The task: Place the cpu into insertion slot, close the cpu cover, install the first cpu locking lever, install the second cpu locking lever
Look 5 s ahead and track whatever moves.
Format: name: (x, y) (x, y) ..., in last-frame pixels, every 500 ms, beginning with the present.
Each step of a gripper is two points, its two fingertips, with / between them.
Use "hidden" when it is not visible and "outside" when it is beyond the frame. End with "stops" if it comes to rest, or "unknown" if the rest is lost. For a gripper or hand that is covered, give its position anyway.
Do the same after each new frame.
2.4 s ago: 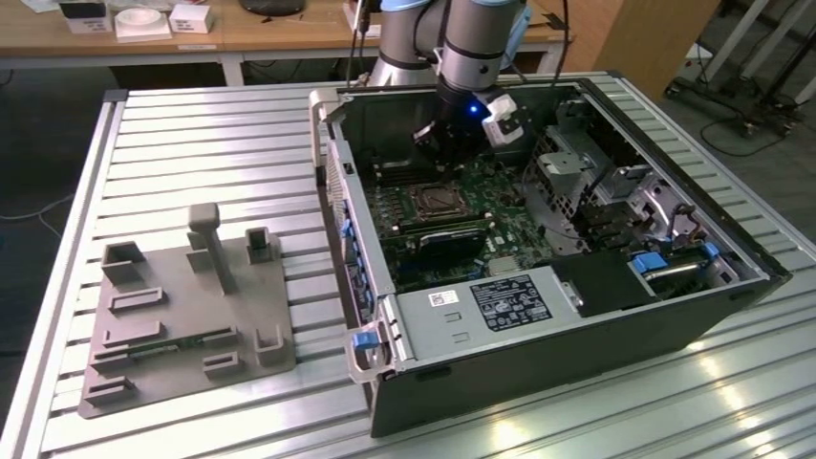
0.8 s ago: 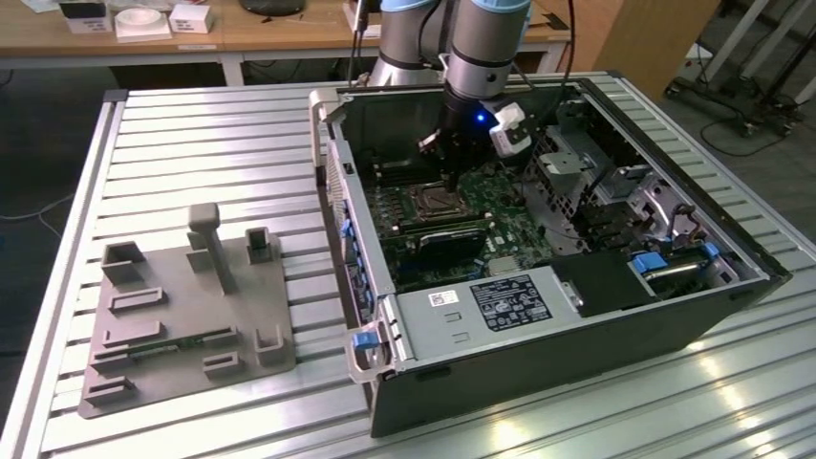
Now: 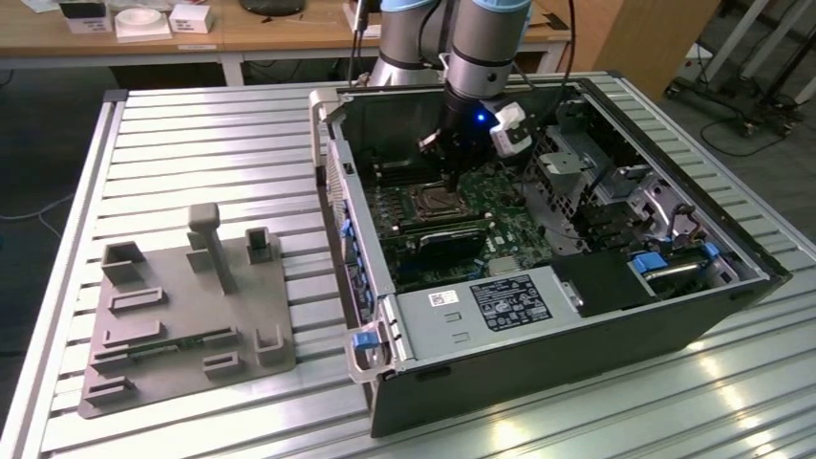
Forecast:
gripper: (449, 188)/(449, 188) (450, 187)/(450, 187) (450, 186)/(450, 186) (451, 187)/(451, 187) (452, 188)/(452, 188) (454, 185)/(454, 185) (455, 188)/(455, 188) (458, 194)/(458, 194) (462, 200)/(462, 200) (459, 202)/(459, 202) (455, 203)/(455, 203)

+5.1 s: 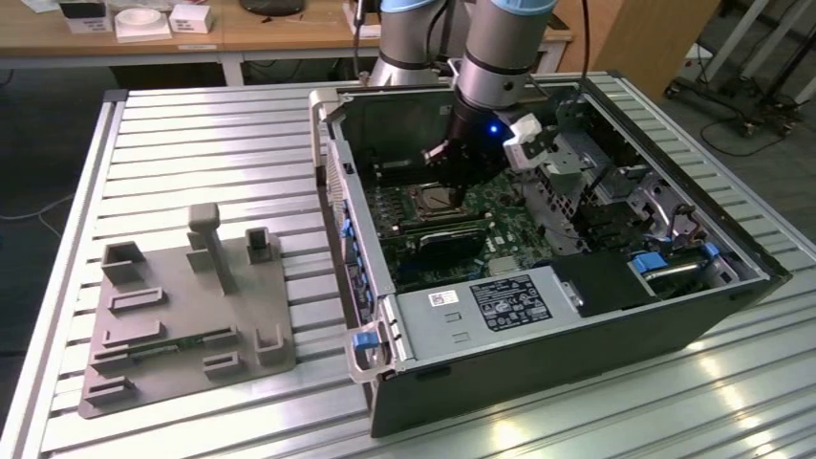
gripper: (454, 203)/(454, 203) (448, 205)/(448, 205) (442, 207)/(442, 207) (434, 212)/(434, 212) (428, 214)/(428, 214) (423, 216)/(423, 216) stops

